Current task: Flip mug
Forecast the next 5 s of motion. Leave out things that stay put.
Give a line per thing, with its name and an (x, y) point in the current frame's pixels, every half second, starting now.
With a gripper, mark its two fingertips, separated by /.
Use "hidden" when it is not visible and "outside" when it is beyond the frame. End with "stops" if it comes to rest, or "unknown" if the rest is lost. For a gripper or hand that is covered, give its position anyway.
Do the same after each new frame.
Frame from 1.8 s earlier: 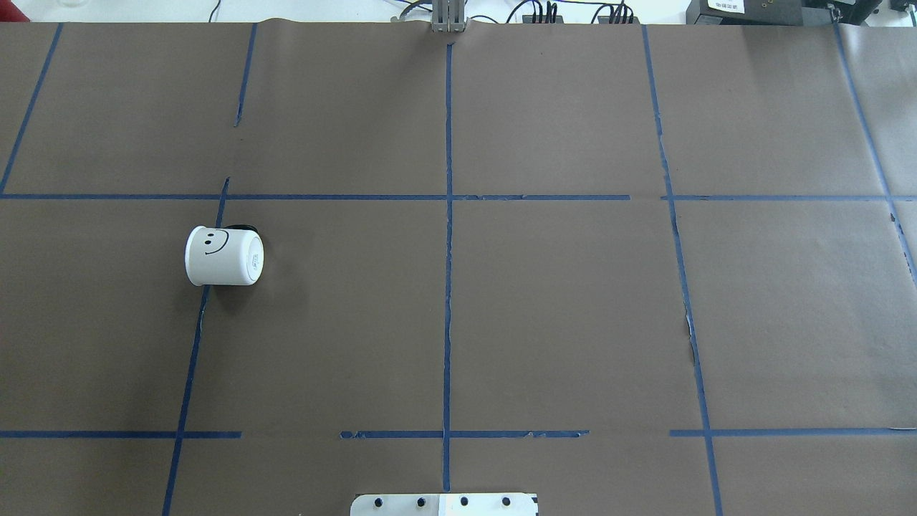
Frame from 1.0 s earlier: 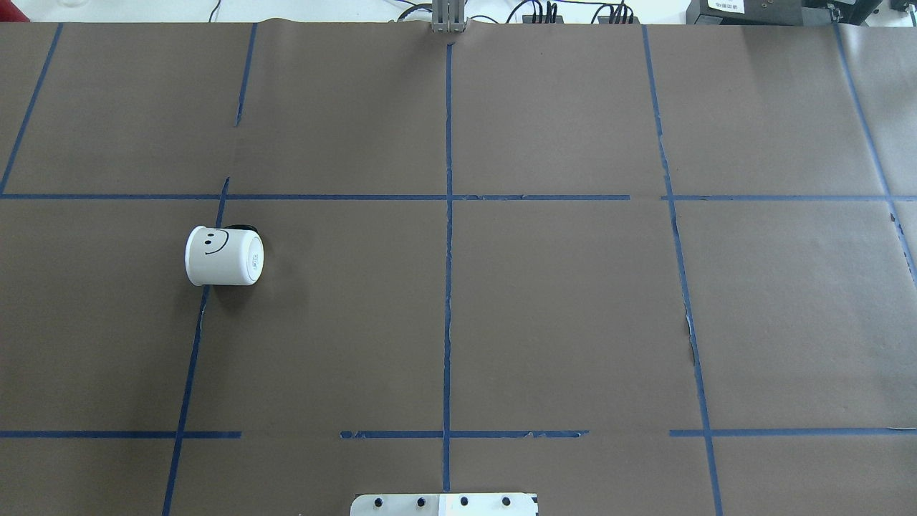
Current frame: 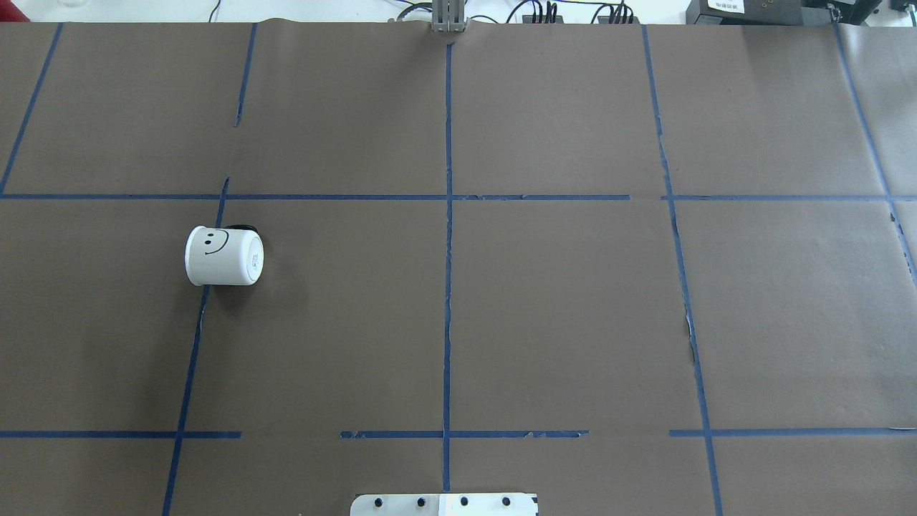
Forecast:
white smiley mug with black handle: (225, 255) (225, 255) (225, 255) (225, 255) (225, 255) (225, 255) (225, 255) (226, 257) (252, 249) (303, 227) (354, 206)
robot's left gripper: outside (21, 256)/(60, 253) (115, 254)/(146, 234) (140, 242)/(157, 222) (190, 253)/(198, 231) (205, 252)/(210, 230) (205, 253)/(208, 232) (214, 251)/(215, 236) (224, 243)/(224, 242) (260, 226)/(260, 225) (360, 189)/(362, 187)

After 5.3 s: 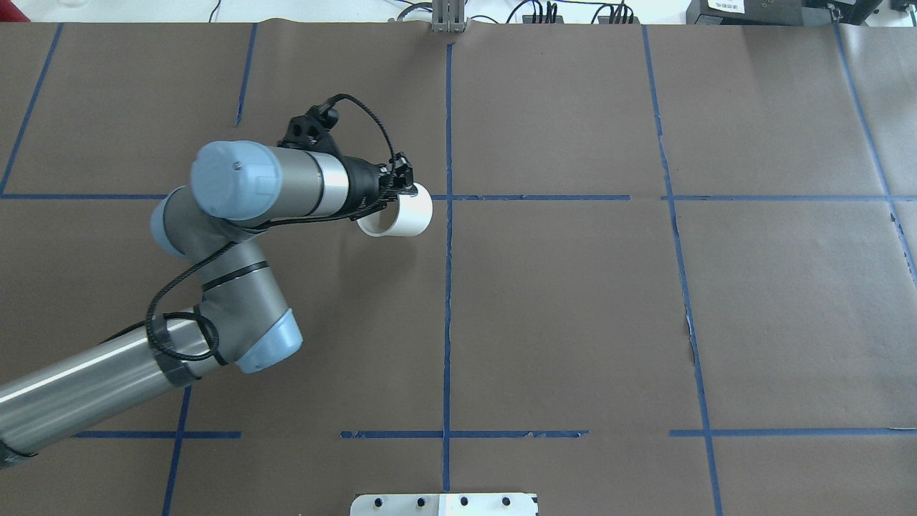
white smiley mug with black handle: (396, 211) (442, 219) (443, 225) (446, 241) (444, 250) stops
robot's left gripper: (409, 191)/(411, 189) (465, 205)/(467, 203) (461, 217)/(464, 216) (466, 237)/(469, 236) (462, 243)/(465, 242) (457, 244)/(471, 240) (425, 235)/(479, 221) (329, 188)/(394, 180) (147, 124)/(220, 130) outside outside

